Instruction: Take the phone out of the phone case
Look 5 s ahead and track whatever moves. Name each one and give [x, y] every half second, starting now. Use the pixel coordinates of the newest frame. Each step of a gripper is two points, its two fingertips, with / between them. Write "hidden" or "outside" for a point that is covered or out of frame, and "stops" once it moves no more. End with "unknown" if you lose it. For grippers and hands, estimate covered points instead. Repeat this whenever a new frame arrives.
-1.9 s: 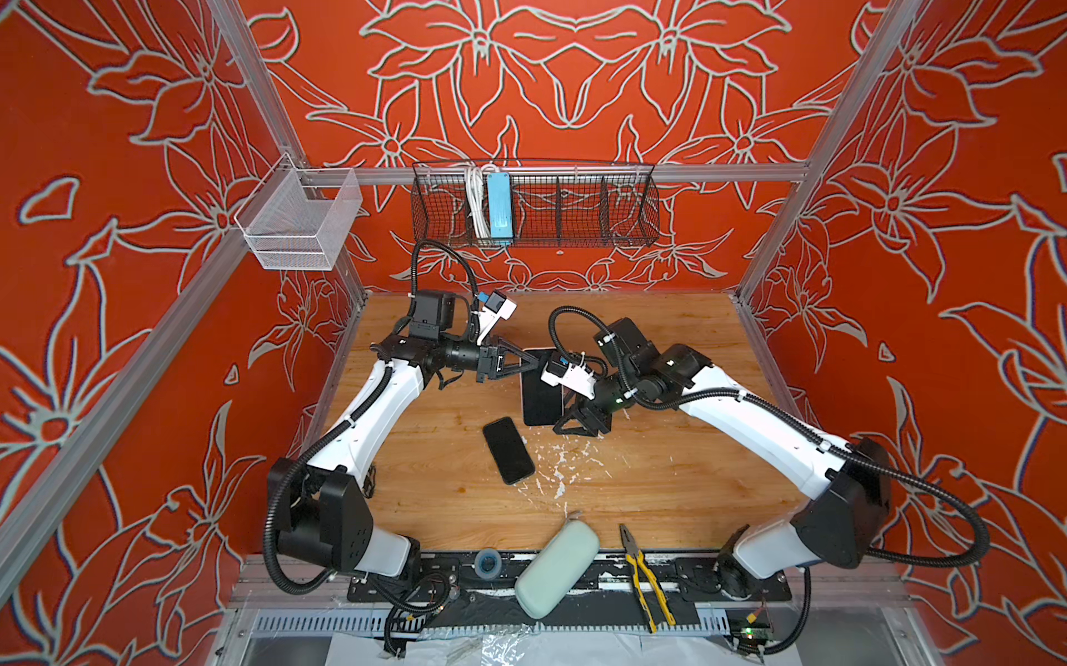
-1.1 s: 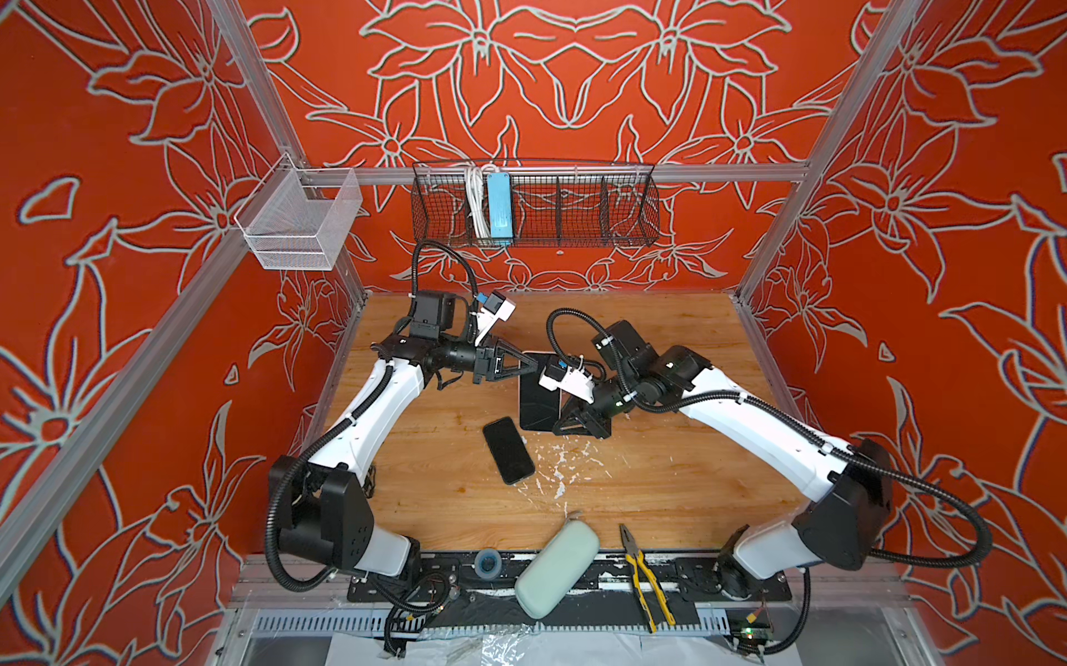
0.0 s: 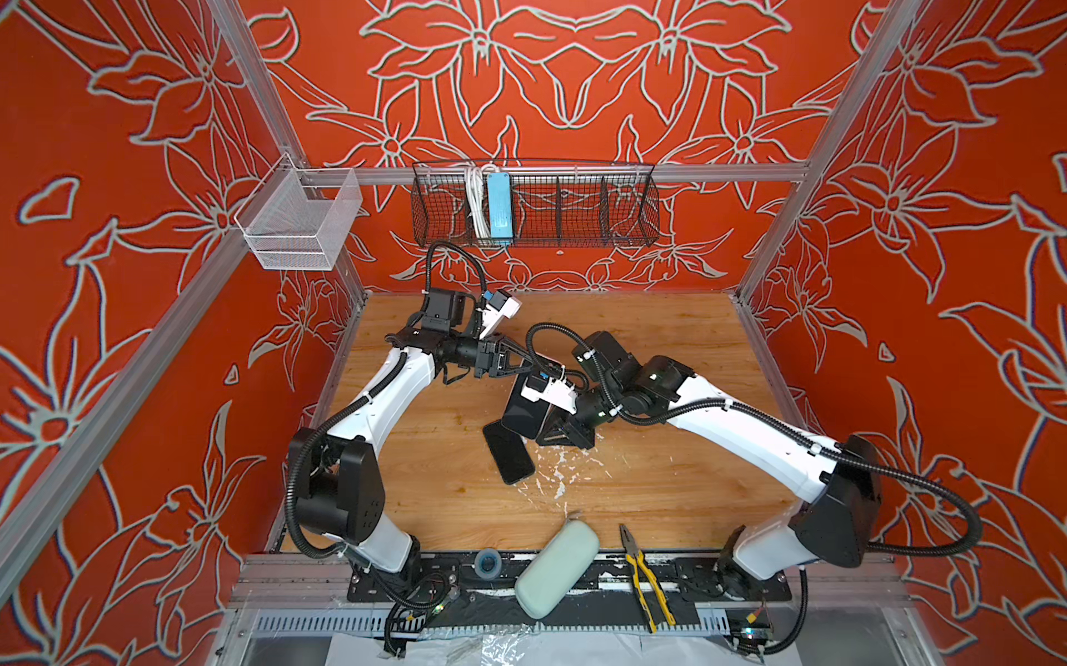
black smartphone: [530, 398] [530, 396] [532, 395] [530, 396] [533, 393] [535, 396] [540, 393] [530, 372] [518, 350] [515, 351] [532, 353]
pink phone case: [530, 398] [530, 396] [532, 395] [530, 396] [533, 393] [535, 396] [540, 393] [530, 372] [518, 350] [515, 353] [532, 353]
robot's left gripper: [540, 363]/[540, 364] [542, 363]/[541, 364] [542, 362]/[542, 363] [542, 361]/[541, 362] [545, 358]/[544, 359] [551, 363]/[551, 364] [555, 359]/[555, 360] [545, 323]/[547, 323] [503, 325]/[505, 323] [497, 331]/[497, 329] [511, 331]/[511, 329]
robot's right gripper: [537, 446]/[538, 440] [532, 442]/[533, 437] [529, 447]/[531, 436] [528, 442]/[529, 436] [531, 439]/[531, 435] [533, 439]/[533, 435] [540, 430]/[540, 430] [572, 402]/[579, 390] [578, 381]/[587, 373] [575, 373]/[583, 376] [573, 380]/[581, 384]

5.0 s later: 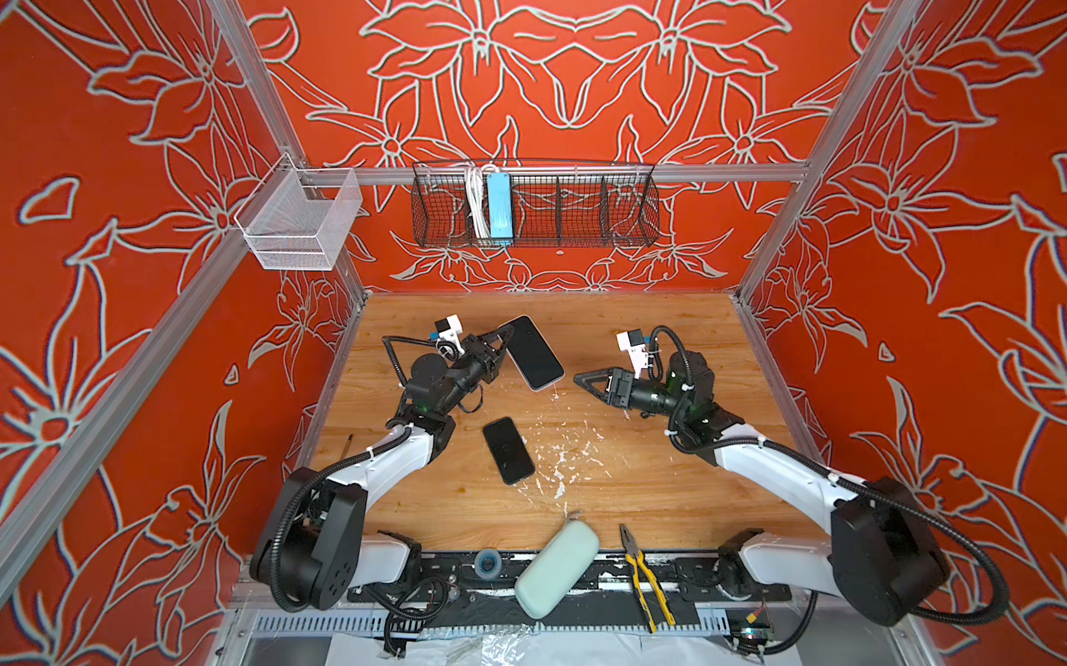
black smartphone: [532, 353] [534, 355] [535, 356] [536, 356] [538, 356] [541, 354] [542, 353] [543, 353] [548, 354] stops
pink phone case: [532, 353] [534, 356] [535, 357] [536, 356] [538, 356] [541, 355] [542, 354] [543, 353] [548, 354] stops
robot's left gripper: [511, 330]/[511, 329] [516, 333]/[516, 331] [515, 336]/[515, 334] [515, 335]/[515, 334] [518, 335]/[518, 333] [520, 334]/[520, 332] [521, 333]/[521, 331] [522, 333]/[522, 331] [526, 335]/[526, 334] [529, 336]/[529, 334] [536, 334]/[536, 332]
robot's right gripper: [574, 380]/[582, 385] [562, 384]/[570, 388] [557, 384]/[566, 388] [555, 388]/[563, 390] [558, 392]/[566, 395] [556, 391]/[564, 394] [554, 390]/[562, 394] [556, 388]/[563, 392] [560, 383]/[567, 387] [563, 379]/[566, 382] [567, 377]/[567, 379]

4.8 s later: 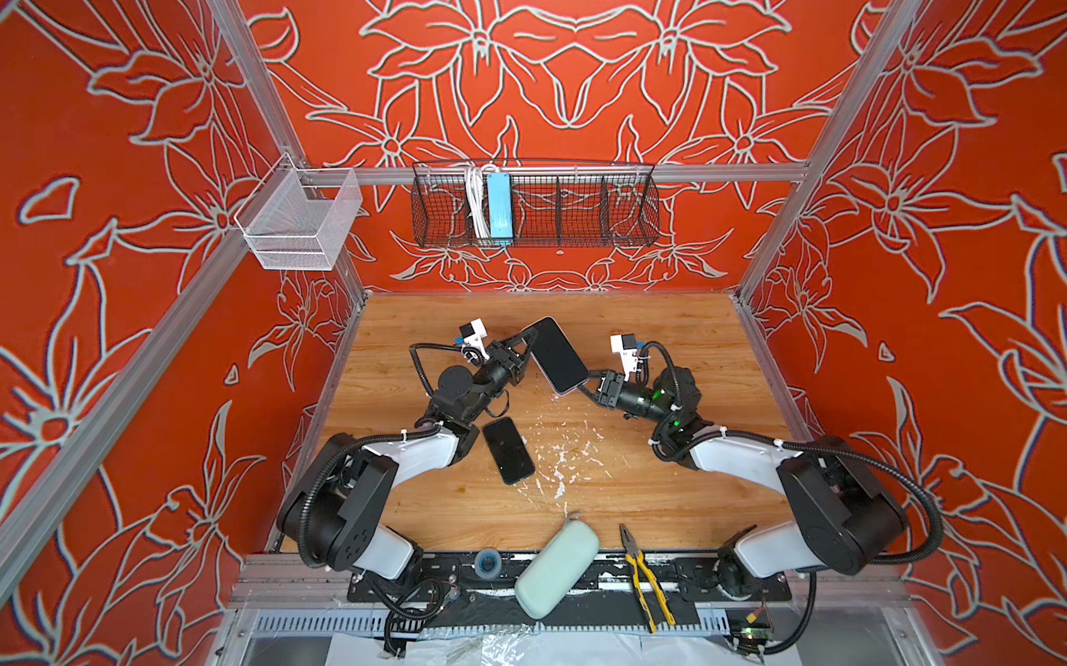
robot's left gripper: [536, 333]/[536, 331] [537, 335]/[537, 333] [538, 335]/[537, 334] [540, 334]/[540, 333] [540, 336]/[541, 330] [539, 340]/[541, 327] [537, 346]/[540, 331] [534, 351]/[539, 333] [518, 372]/[522, 346] [527, 388]/[531, 357] [540, 391]/[546, 359]

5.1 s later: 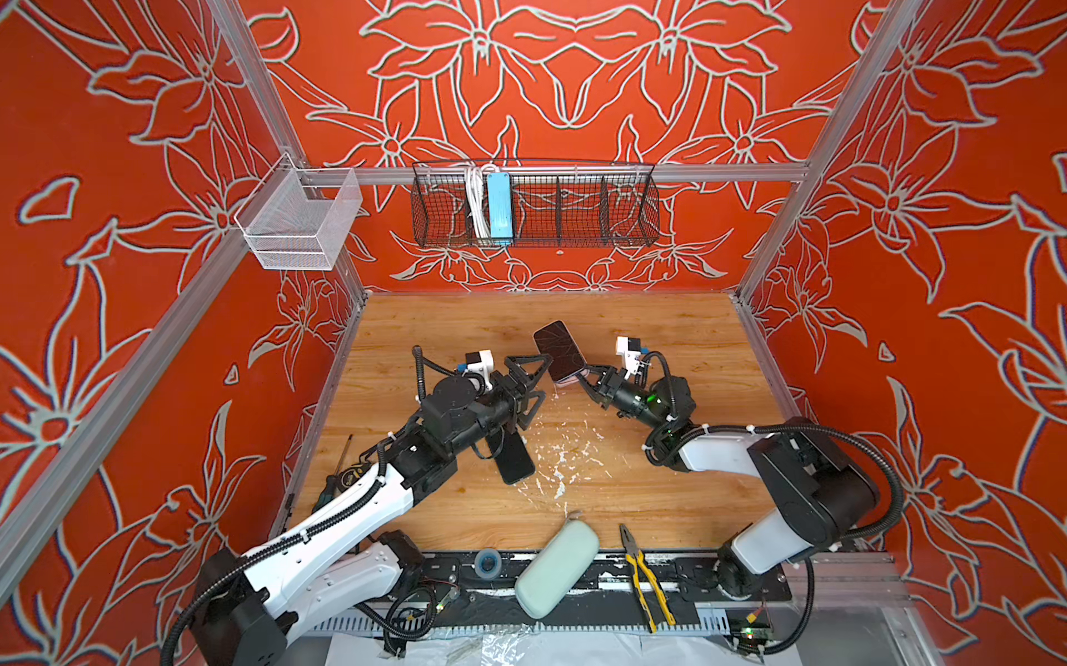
black smartphone: [558, 353] [568, 346] [567, 345] [565, 346] [570, 343] [567, 345] [564, 348] [566, 347] [570, 344] [575, 338] [557, 335]
pink phone case: [558, 355] [568, 348] [567, 346] [565, 348] [570, 345] [567, 348] [564, 351] [566, 350] [568, 348] [566, 357] [595, 364]
robot's left gripper: [544, 391]/[550, 359] [554, 394]/[560, 360] [567, 385]/[571, 351] [569, 381]/[574, 347] [570, 377]/[573, 344] [569, 376]/[573, 345] [568, 372]/[572, 350] [569, 365]/[570, 361] [575, 361]/[576, 359] [583, 358]/[583, 356] [562, 356]/[563, 354]
robot's right gripper: [569, 366]/[569, 367] [575, 361]/[575, 362] [575, 361]/[574, 362] [572, 362]/[572, 363] [576, 362]/[576, 363] [575, 364]/[575, 365] [569, 369]/[569, 370] [571, 367]/[571, 367] [573, 368]/[572, 369] [570, 379]/[571, 380] [600, 378]/[601, 380]

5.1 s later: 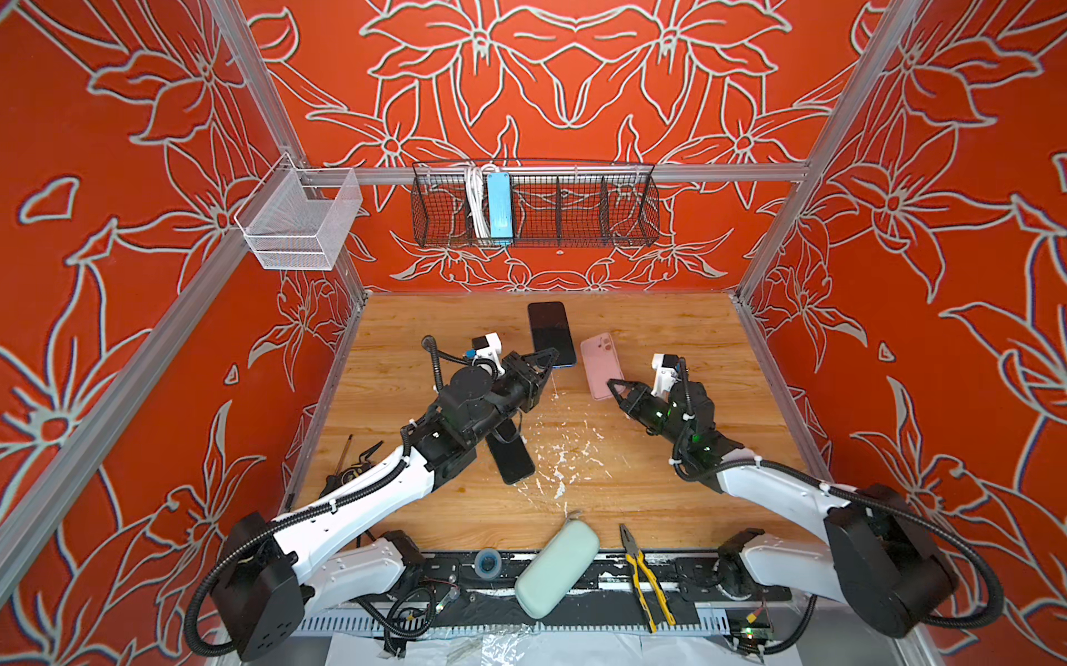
black smartphone: [552, 335] [544, 338] [542, 345] [544, 348] [545, 350] [550, 355] [555, 377] [560, 400] [563, 418] stops
pink phone case: [602, 365] [644, 393] [669, 413] [672, 418] stops
robot's left gripper: [555, 354]/[555, 352] [545, 357]/[545, 355] [543, 363]/[543, 361] [546, 366]/[546, 365] [547, 367]/[547, 366] [551, 373]/[552, 371] [567, 399]/[568, 398] [566, 424]/[567, 423] [564, 439]/[566, 437] [563, 438]/[569, 433] [558, 445]/[567, 435]
robot's right gripper: [607, 381]/[608, 383] [649, 406]/[651, 407] [673, 425]/[675, 426] [680, 432]/[685, 436] [687, 432]/[696, 439] [691, 428]/[707, 441] [676, 410]/[703, 432] [668, 412]/[694, 432] stops

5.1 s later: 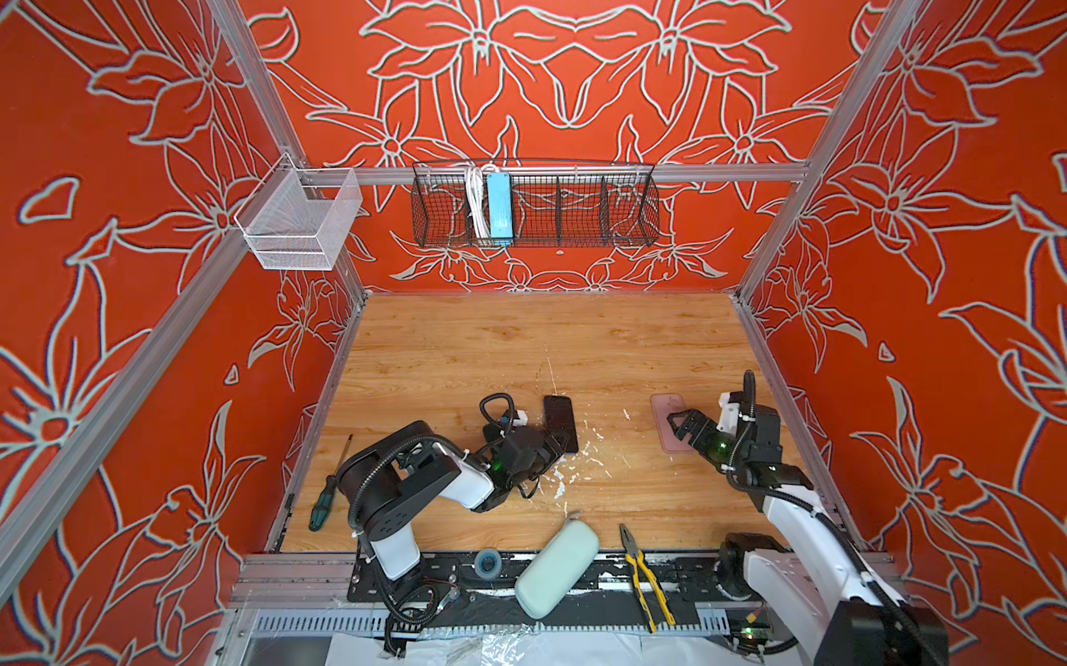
robot's left gripper: [557, 446]/[567, 436] [553, 449]/[568, 433] [558, 450]/[577, 432] [550, 455]/[572, 437] [540, 432]/[571, 410] [431, 390]/[457, 359] [420, 400]/[447, 371] [414, 395]/[438, 367] stops
robot's right gripper: [668, 415]/[694, 435] [668, 415]/[694, 435] [668, 415]/[694, 436] [668, 415]/[693, 436] [641, 416]/[672, 428] [570, 428]/[606, 423] [495, 454]/[531, 438] [495, 469]/[531, 453] stops

